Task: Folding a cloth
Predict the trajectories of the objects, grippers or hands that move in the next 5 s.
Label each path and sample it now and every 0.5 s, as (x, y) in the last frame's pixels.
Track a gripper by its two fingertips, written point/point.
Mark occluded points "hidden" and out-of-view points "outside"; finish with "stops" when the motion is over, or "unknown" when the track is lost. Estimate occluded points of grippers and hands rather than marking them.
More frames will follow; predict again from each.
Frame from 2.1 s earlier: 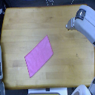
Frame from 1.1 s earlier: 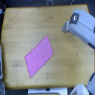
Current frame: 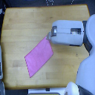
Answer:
pink cloth: (39, 56) (39, 56) (39, 56) (39, 56) (39, 56) (39, 55) (40, 54) (40, 55) (40, 54) (39, 55) (37, 59)
robot gripper: (46, 38)/(50, 41) (44, 41)/(47, 43) (44, 42)/(47, 44) (45, 42)/(48, 45) (45, 42)/(47, 43) (45, 40)/(46, 41) (46, 41)/(47, 42) (47, 42)/(48, 43) (47, 41)/(48, 42) (43, 43)/(44, 43) (35, 49)/(36, 49)

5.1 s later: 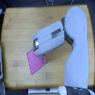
pink cloth: (36, 59) (34, 61) (34, 62) (34, 63) (33, 63) (33, 63) (33, 63) (33, 64) stops
robot gripper: (34, 50)/(35, 51) (27, 57)/(28, 58) (25, 62)/(26, 63) (25, 65)/(25, 66) (25, 64)/(26, 65) (24, 63)/(27, 64) (24, 61)/(27, 64) (23, 59)/(27, 62) (24, 52)/(28, 55) (26, 44)/(30, 47) (31, 31)/(35, 34)

